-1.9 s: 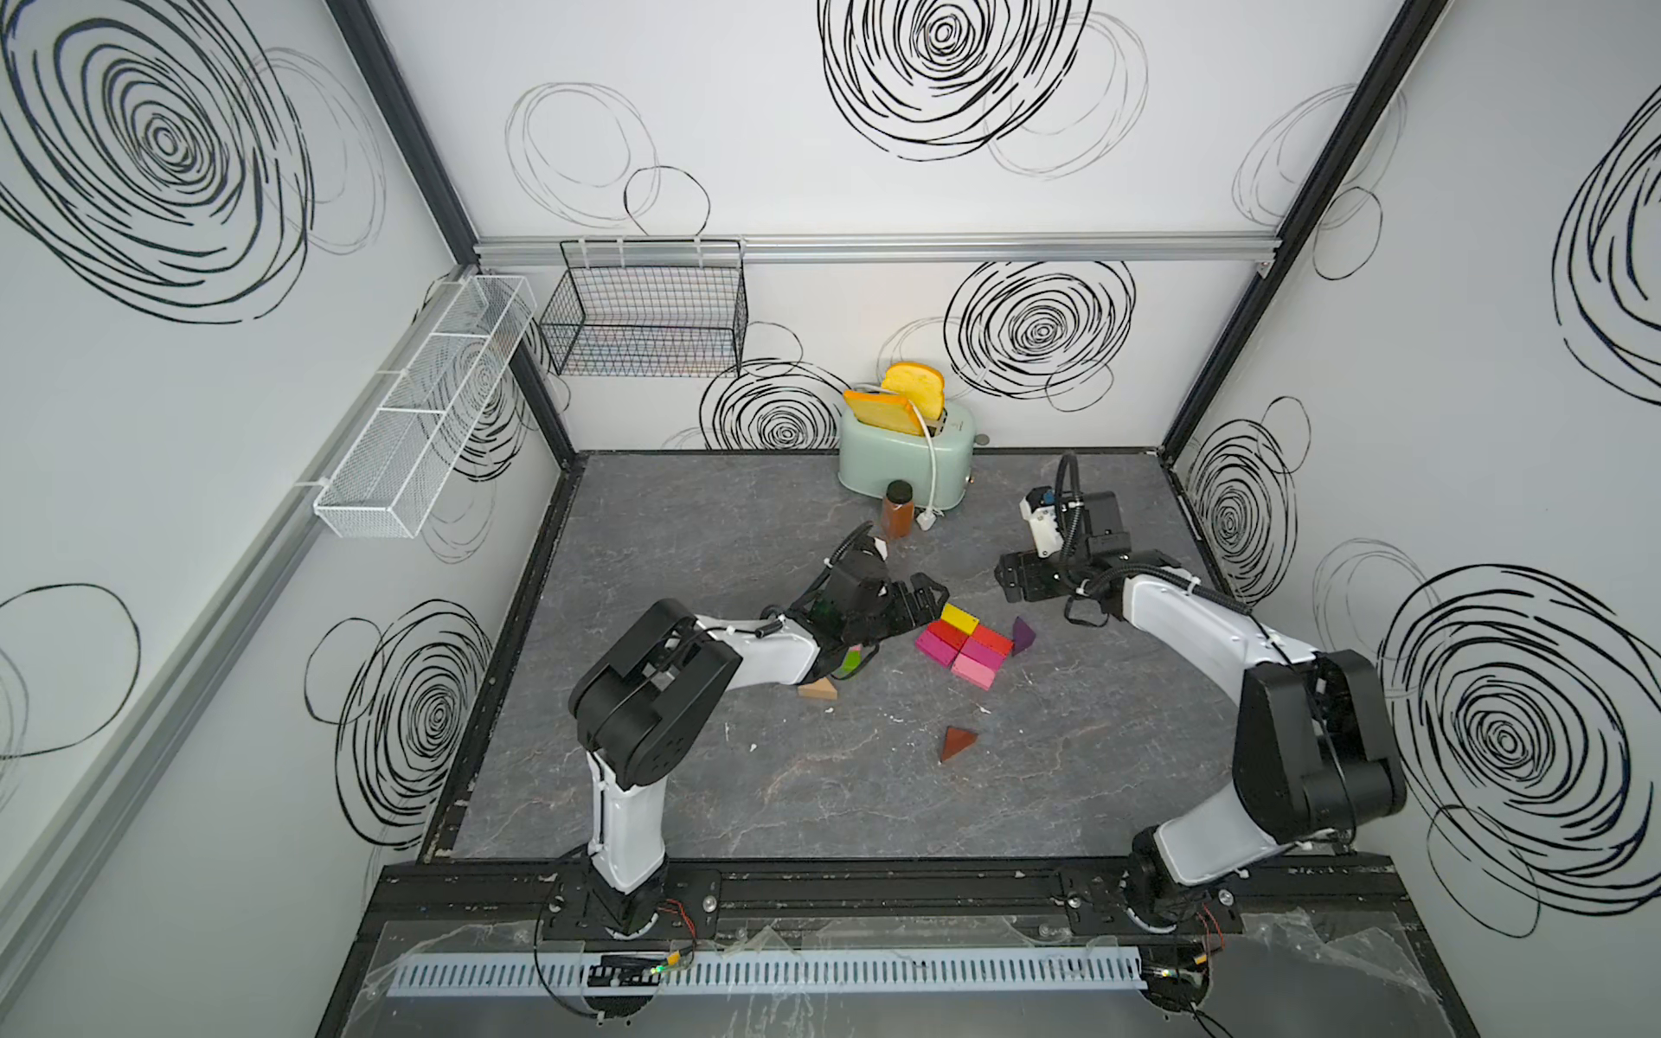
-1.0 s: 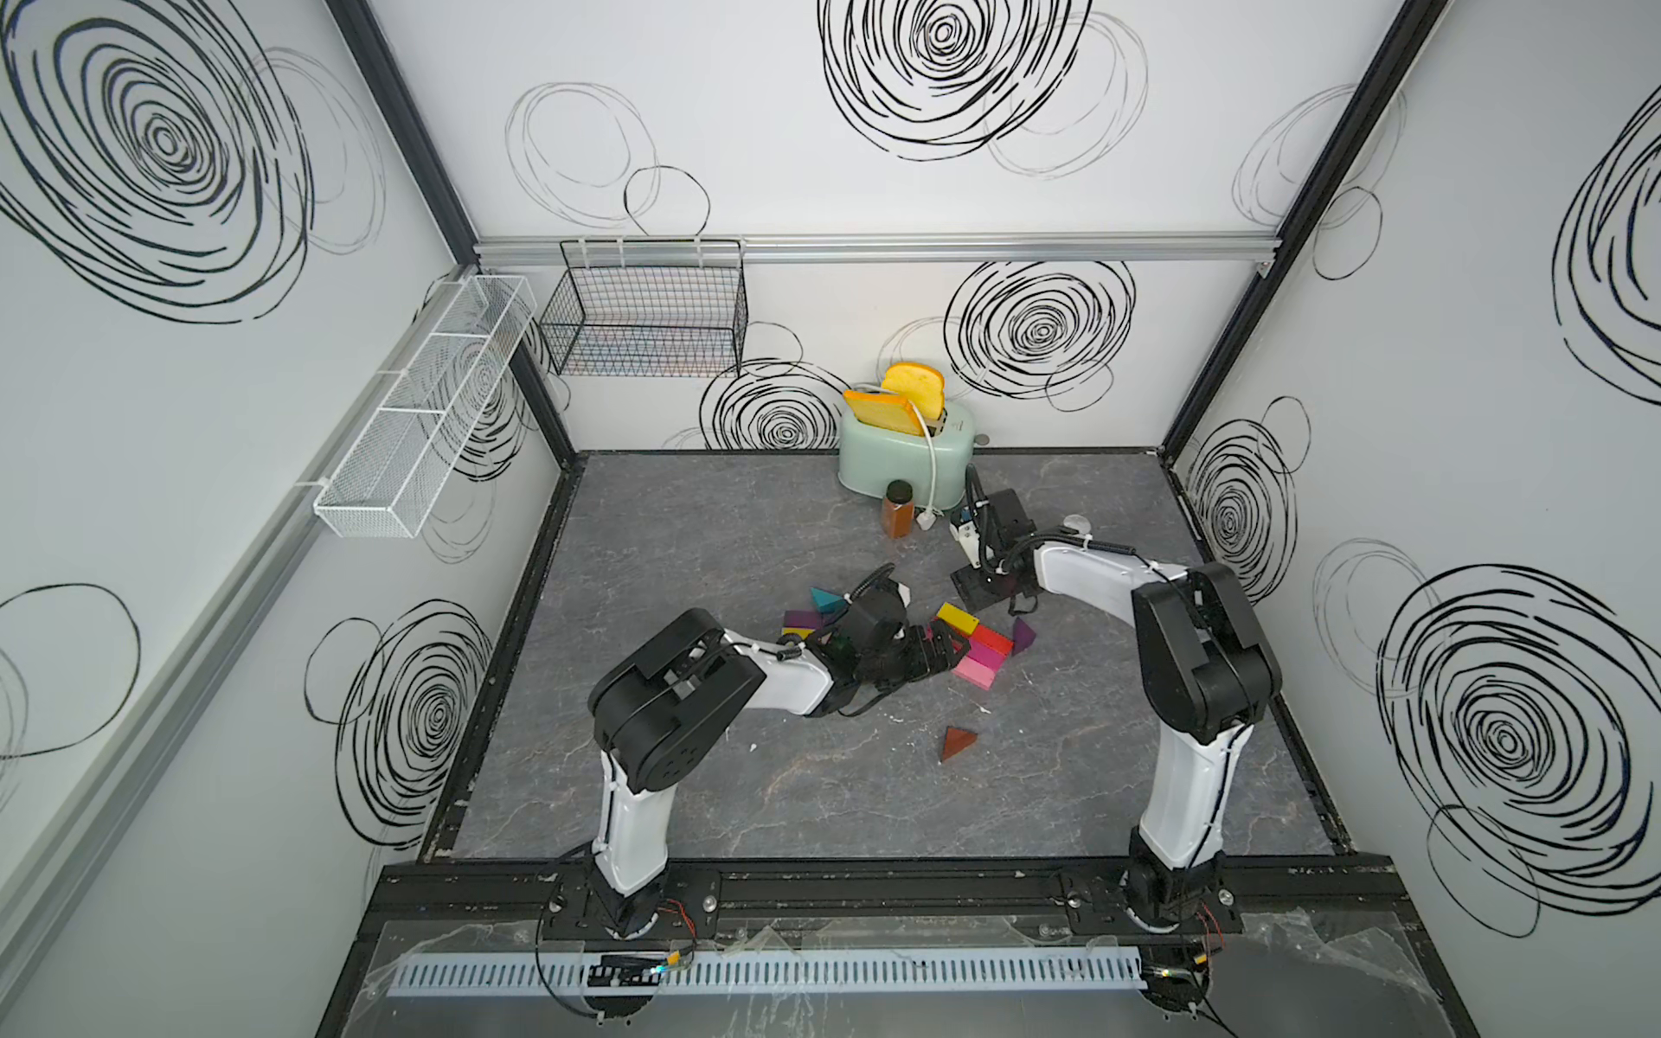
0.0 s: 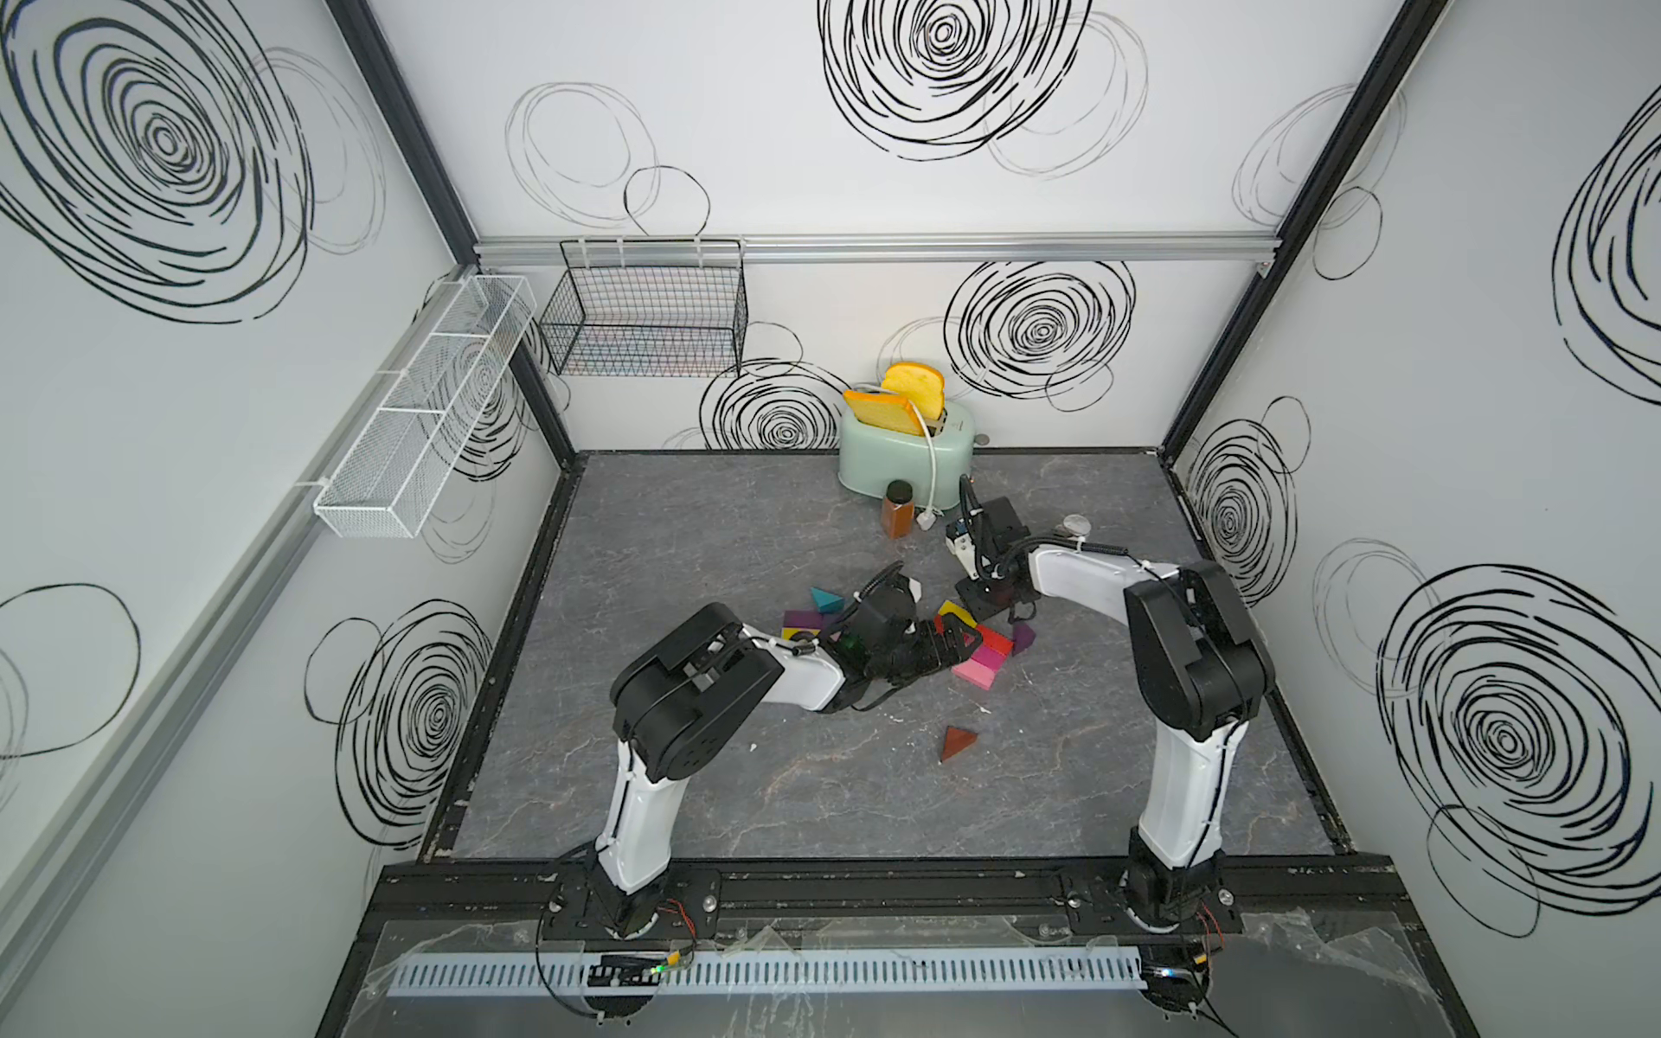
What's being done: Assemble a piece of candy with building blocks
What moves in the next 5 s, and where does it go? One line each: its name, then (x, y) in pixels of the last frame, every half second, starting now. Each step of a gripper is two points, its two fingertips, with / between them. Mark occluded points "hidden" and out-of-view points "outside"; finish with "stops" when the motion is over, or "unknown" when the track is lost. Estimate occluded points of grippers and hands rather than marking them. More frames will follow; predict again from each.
purple triangular block: (1023, 633) (1023, 633) (1023, 633) (1023, 633) (1023, 633) (1023, 633) (1023, 632) (1027, 618) (1027, 605) (1012, 598) (1010, 603)
left gripper: (984, 638)/(973, 649) (984, 639)/(974, 649) (986, 641)/(976, 651) (982, 645)/(972, 655) (965, 662)/(955, 670) (949, 699)/(938, 706) (944, 700)/(934, 708) (940, 698)/(931, 705) stops
right gripper: (955, 589)/(973, 615) (955, 590)/(974, 616) (955, 592)/(976, 618) (965, 583)/(984, 610) (1000, 573)/(1010, 602) (1013, 615)/(1019, 641) (1007, 624)/(1015, 647) (1013, 605)/(1022, 628) (1013, 587)/(1024, 609) (993, 579)/(1006, 597) (993, 584)/(1006, 602)

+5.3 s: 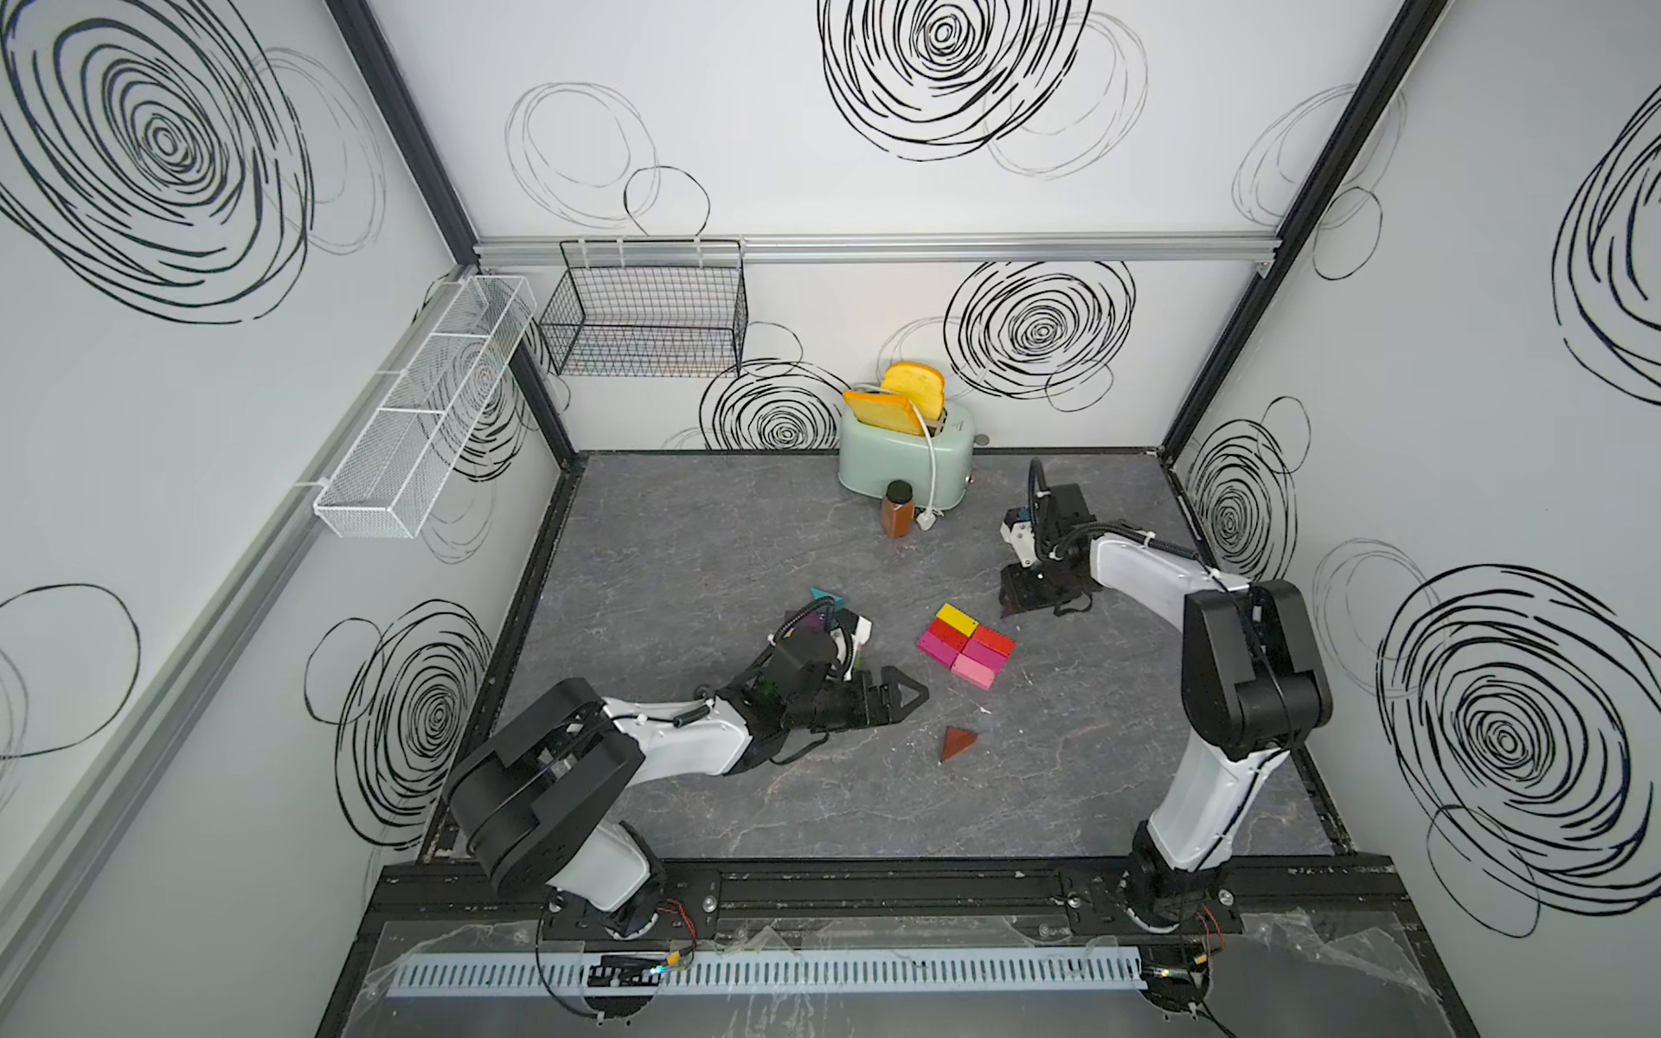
left gripper: (929, 693)/(921, 701) (927, 698)/(919, 706) (932, 685)/(921, 695) (927, 677)/(916, 691) (924, 677)/(914, 693) (927, 682)/(917, 698) (943, 708)/(932, 721) (990, 704)/(977, 713) (1017, 690)/(1004, 698) (1023, 686)/(1008, 694) (1028, 680)/(1012, 688)

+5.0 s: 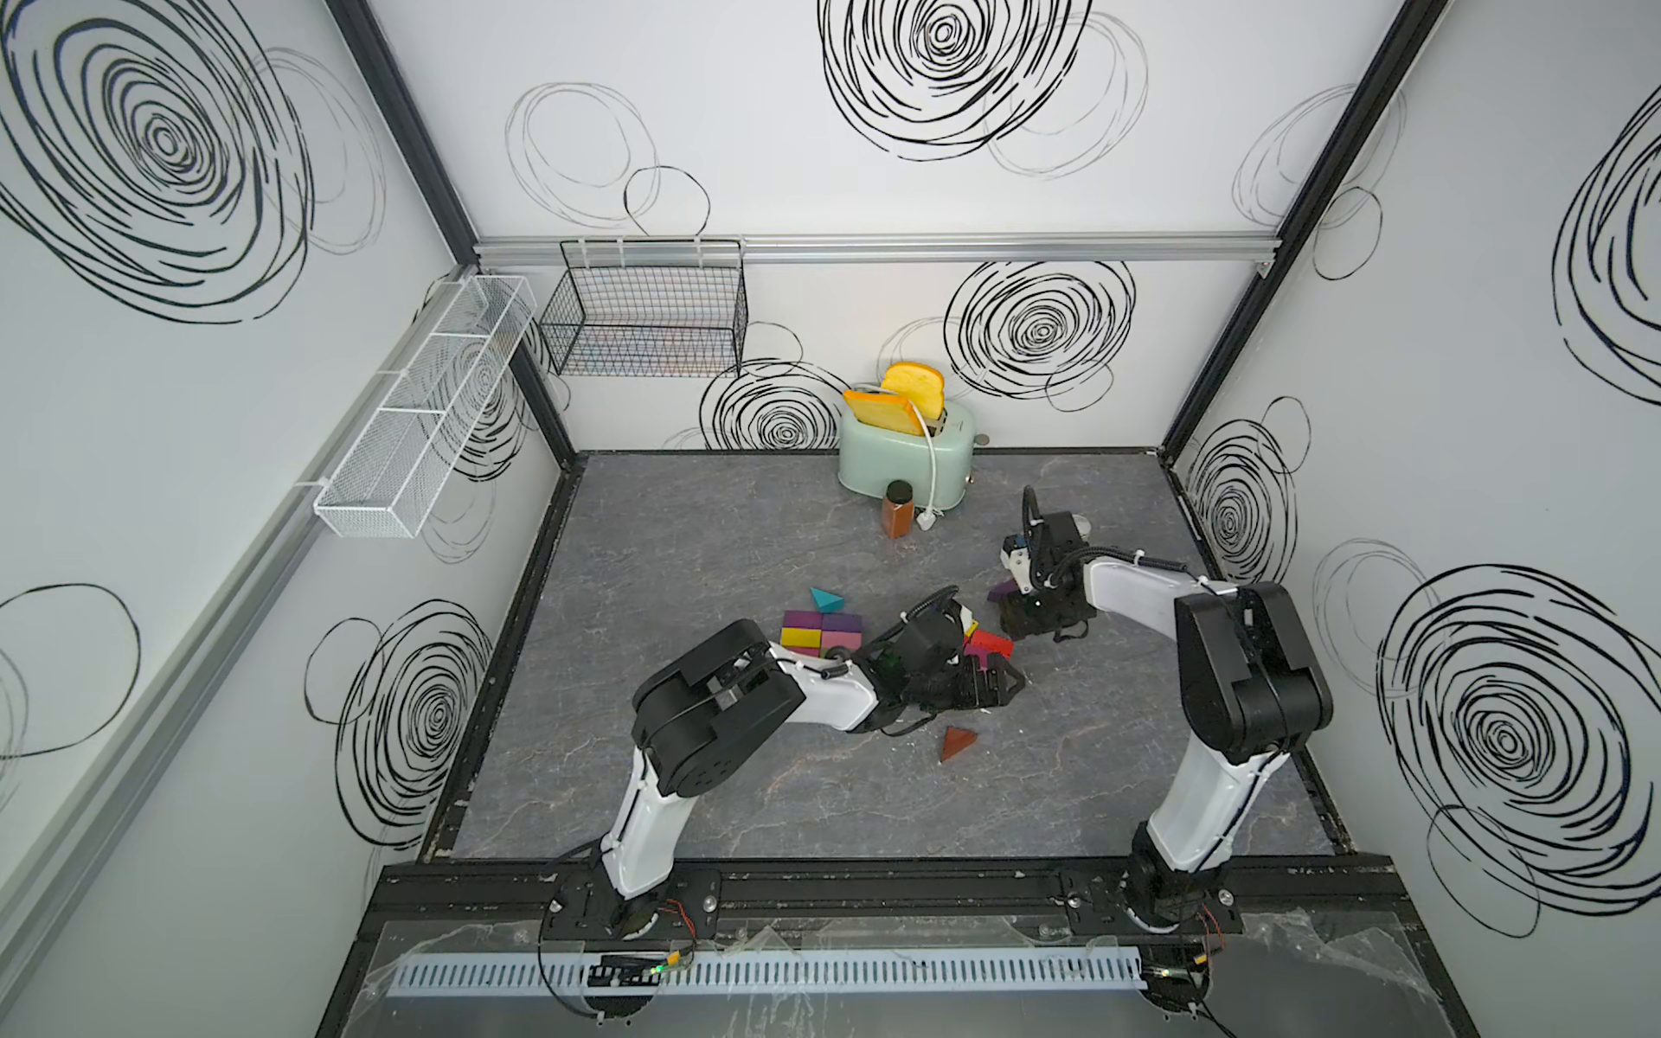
left gripper: (1028, 680)/(1012, 688) (1022, 674)/(1009, 682) (1019, 671)/(1006, 679) (1017, 670)/(1004, 677) (981, 644)/(968, 654) (966, 568)/(955, 584) (960, 578)/(949, 592) (955, 620)/(945, 636) (953, 630)/(941, 646) stops
right gripper: (999, 615)/(1012, 636) (997, 616)/(1010, 636) (996, 618)/(1009, 638) (994, 618)/(1007, 638) (1012, 589)/(1023, 612) (1022, 586)/(1035, 610) (1003, 571)/(1016, 592) (960, 555)/(978, 574) (956, 565)/(975, 581) (960, 579)/(979, 594) (968, 584)/(989, 602)

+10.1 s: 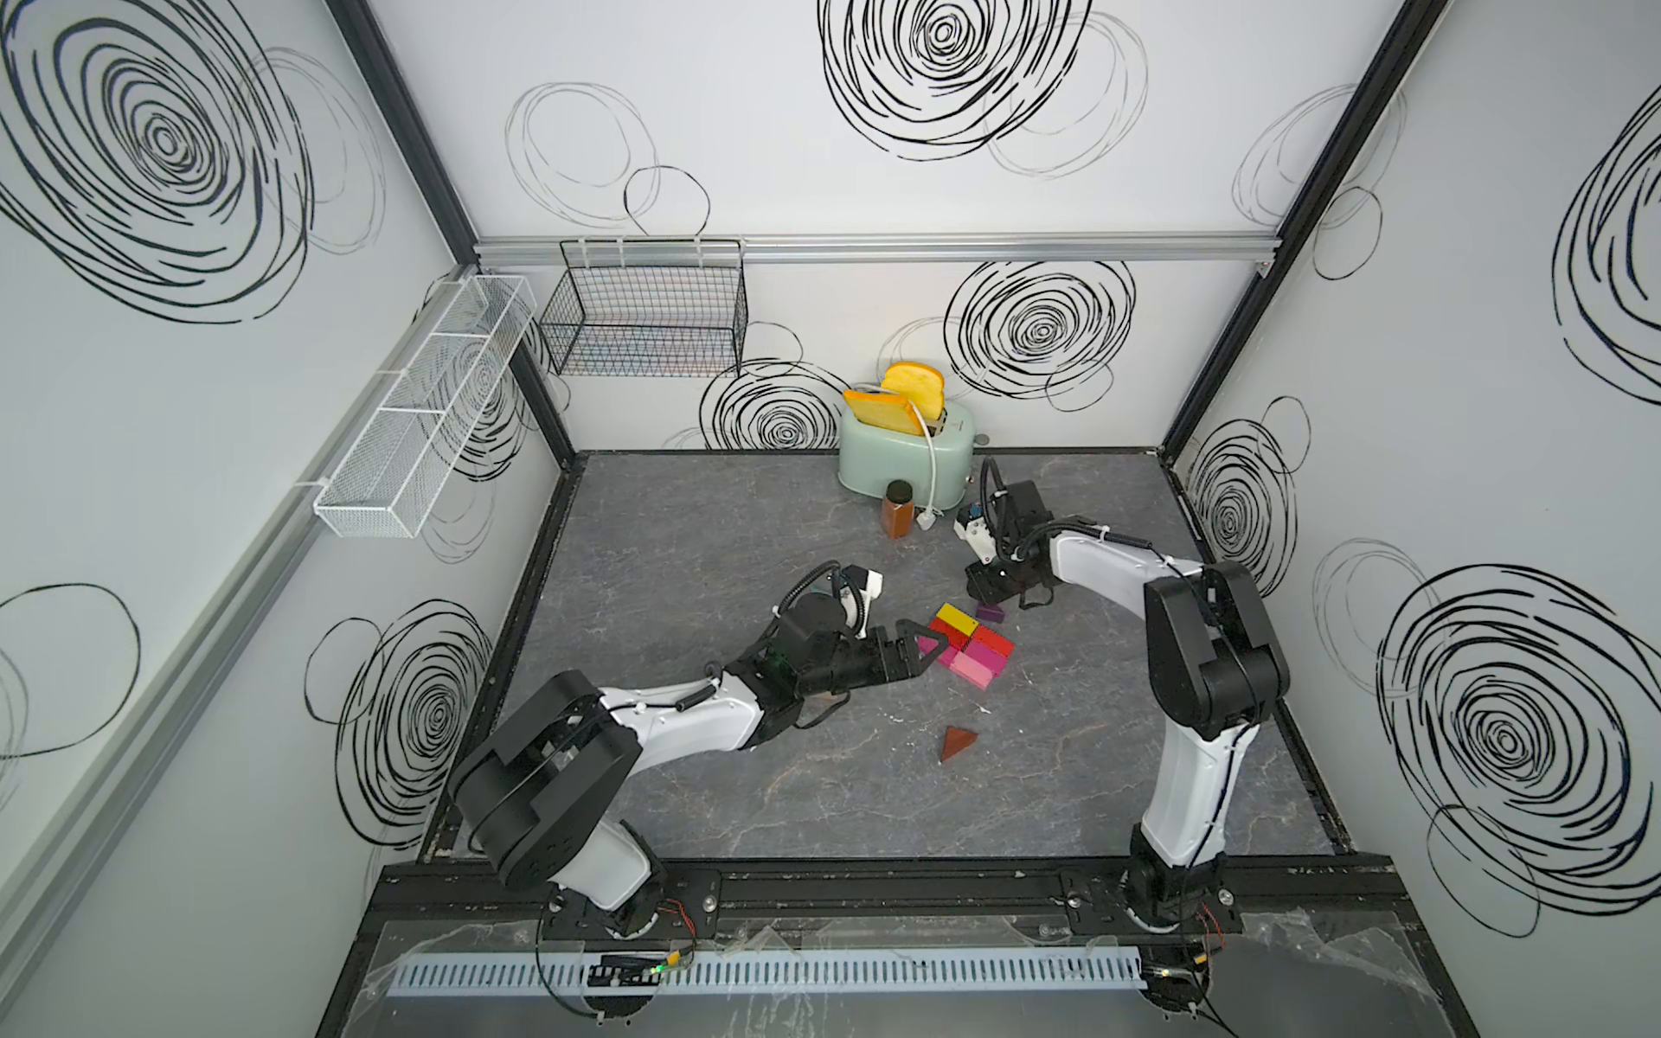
reddish-brown triangular block: (955, 742) (955, 742) (955, 742) (955, 742) (955, 742) (959, 728) (965, 705) (966, 691) (961, 682) stops
left gripper: (950, 638)/(937, 651) (950, 638)/(937, 651) (953, 679)/(940, 690) (967, 743)/(955, 748) (995, 779)/(984, 775) (1004, 738)/(991, 740) (998, 705)/(985, 711) (994, 689)/(981, 698) (986, 676)/(973, 686) (976, 669)/(963, 681) (973, 667)/(960, 680)
right gripper: (966, 584)/(981, 602) (963, 584)/(981, 604) (967, 584)/(985, 605) (975, 598)/(992, 621) (990, 621)/(1003, 648) stops

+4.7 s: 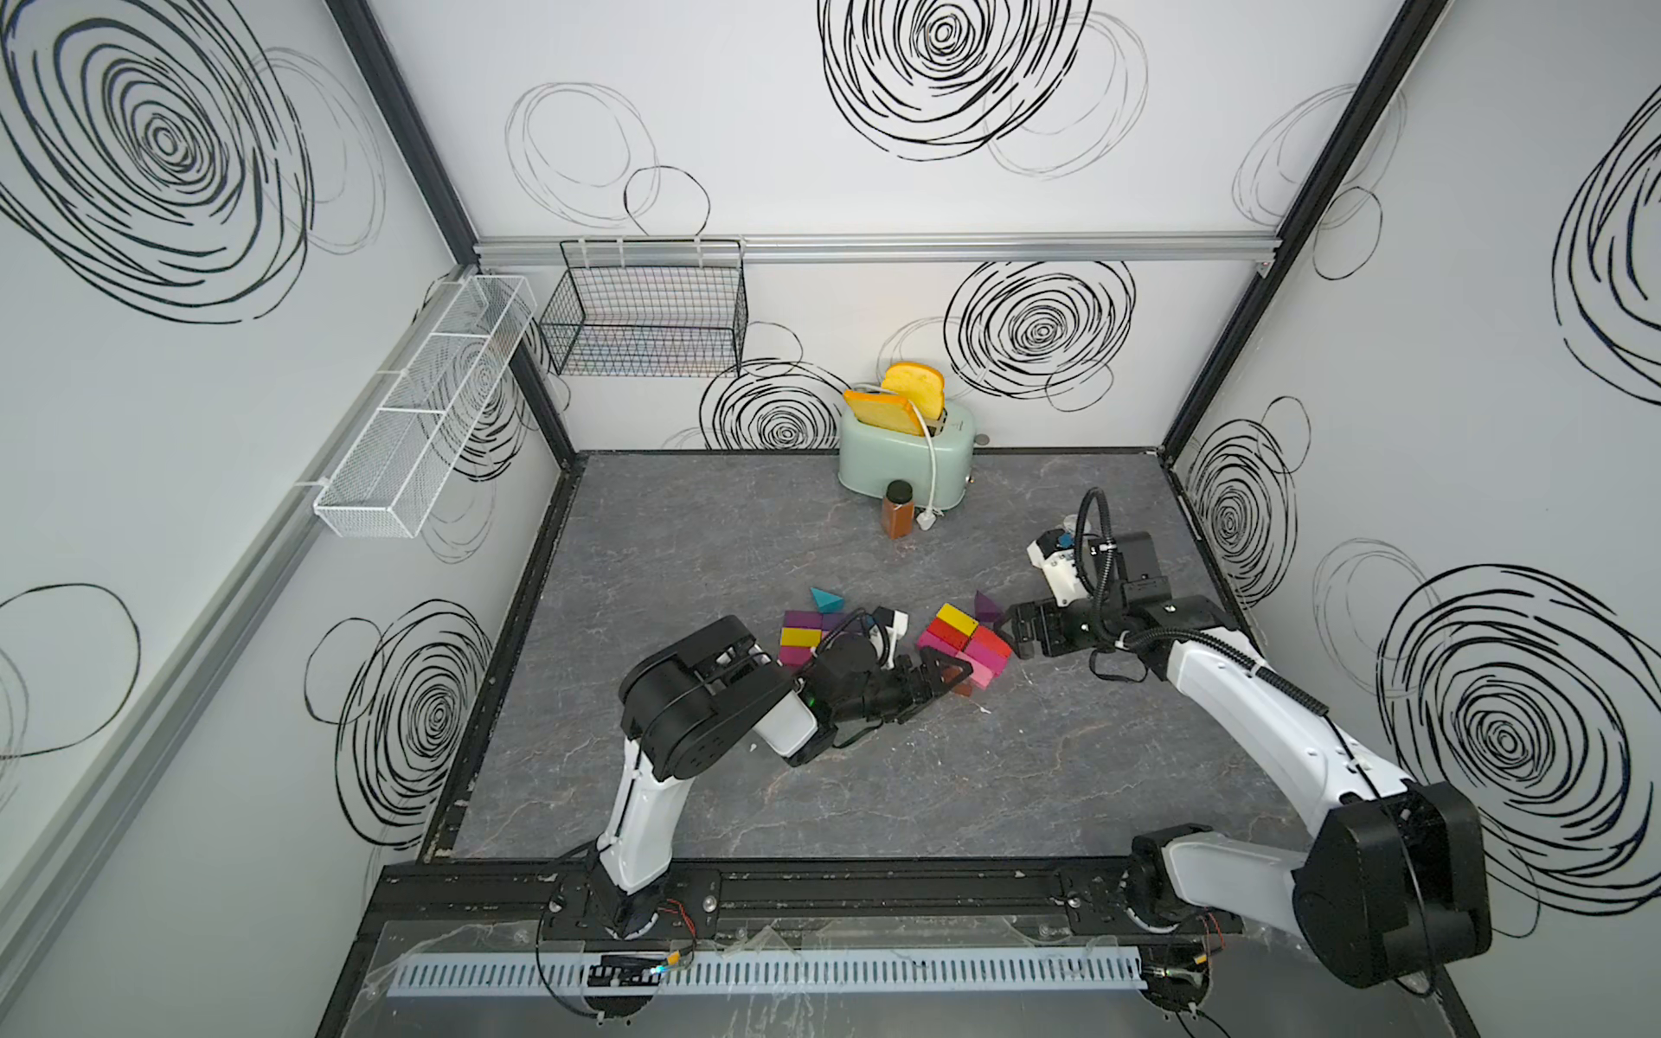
left gripper: (973, 667)/(960, 680) (973, 667)/(960, 680) (953, 669)/(940, 680) (927, 672)/(911, 682) (902, 662)/(888, 672) (890, 657)/(879, 668) (885, 657)/(875, 667) (883, 653)/(873, 664) (881, 650)/(871, 661) stops
right gripper: (1002, 620)/(1015, 646) (1002, 620)/(1015, 646) (1008, 626)/(1021, 652) (1046, 636)/(1048, 667) (1046, 636)/(1040, 665) (1041, 627)/(1030, 654) (1033, 618)/(1021, 642) (1014, 619)/(1011, 643) (991, 625)/(997, 649) (972, 631)/(984, 657) (974, 626)/(984, 652)

